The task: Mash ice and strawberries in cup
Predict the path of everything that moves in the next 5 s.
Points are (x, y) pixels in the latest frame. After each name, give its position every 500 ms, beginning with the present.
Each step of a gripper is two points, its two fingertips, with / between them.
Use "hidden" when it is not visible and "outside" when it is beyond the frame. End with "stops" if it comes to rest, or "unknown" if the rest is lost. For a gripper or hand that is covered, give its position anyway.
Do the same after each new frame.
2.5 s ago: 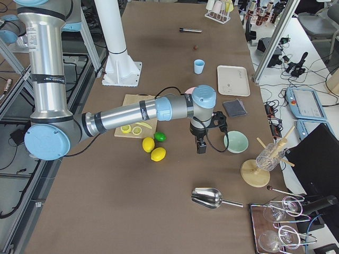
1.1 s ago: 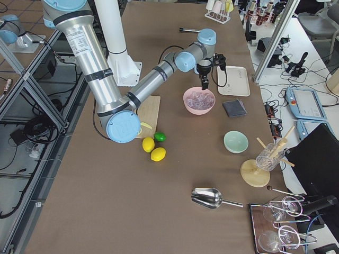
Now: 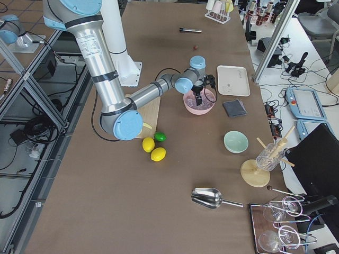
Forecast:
robot's right gripper: (195, 95)/(198, 105) (194, 95)/(196, 105) (191, 96)/(193, 106) (189, 98)/(191, 107) (189, 98)/(190, 107) (189, 99)/(190, 106) (189, 100)/(190, 106) stops

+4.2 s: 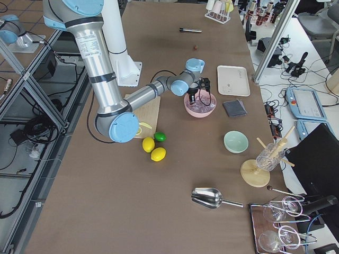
clear ice cube: (192, 106) (192, 106) (193, 106) (193, 106) (193, 106) (192, 105) (192, 105) (192, 104) (193, 92) (194, 81) (197, 70)
robot's right gripper: (191, 101)/(191, 104) (191, 102)/(192, 103) (191, 98)/(192, 105) (191, 98)/(192, 107) (190, 99)/(192, 106) (191, 101)/(192, 105) (191, 101)/(192, 105) (191, 101)/(192, 105) (191, 95)/(192, 98) (193, 73)/(193, 77) (198, 57)/(198, 60)

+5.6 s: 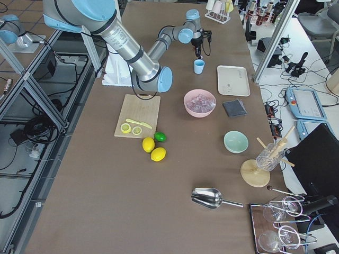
robot's right gripper: (200, 56)/(199, 59) (200, 58)/(200, 61) (199, 55)/(199, 61) (204, 49)/(205, 58) (213, 72)/(217, 80) (213, 90)/(221, 96) (212, 97)/(220, 102) (208, 98)/(216, 103) (206, 99)/(214, 104) (206, 100)/(214, 105) (208, 102)/(213, 106)

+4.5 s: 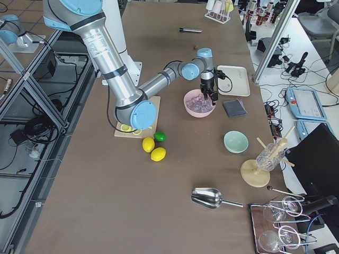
clear ice cube: (210, 103) (210, 103) (210, 103) (210, 104) (210, 103) (210, 95) (209, 84) (205, 73) (201, 61) stops
robot's right gripper: (206, 100)/(214, 105) (208, 102)/(213, 106) (208, 102)/(213, 106) (208, 103)/(212, 105) (208, 103)/(210, 105) (208, 98)/(210, 99) (205, 82)/(207, 84) (199, 61)/(200, 63) (196, 56)/(196, 58) stops

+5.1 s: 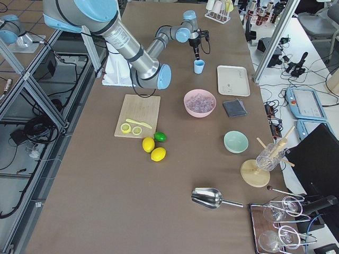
robot's right gripper: (198, 58)/(198, 60) (199, 55)/(200, 61) (196, 66)/(199, 73) (192, 80)/(194, 88) (194, 92)/(198, 101) (198, 99)/(202, 108) (197, 101)/(201, 109) (196, 99)/(200, 108) stops

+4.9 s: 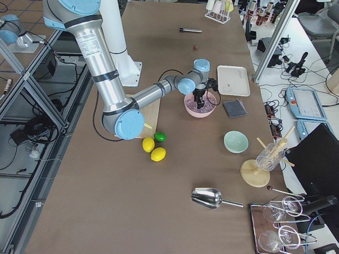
clear ice cube: (201, 107) (200, 107) (200, 105) (202, 100) (203, 85) (203, 64) (199, 62) (199, 62) (199, 62) hidden hidden
robot's right gripper: (195, 101)/(199, 108) (196, 103)/(198, 108) (196, 104)/(198, 107) (198, 100)/(199, 103) (203, 81)/(204, 84) (202, 63)/(202, 65) (198, 59)/(198, 61) (198, 58)/(198, 60) (199, 59)/(199, 61) (199, 59)/(199, 62) (200, 55)/(200, 62)

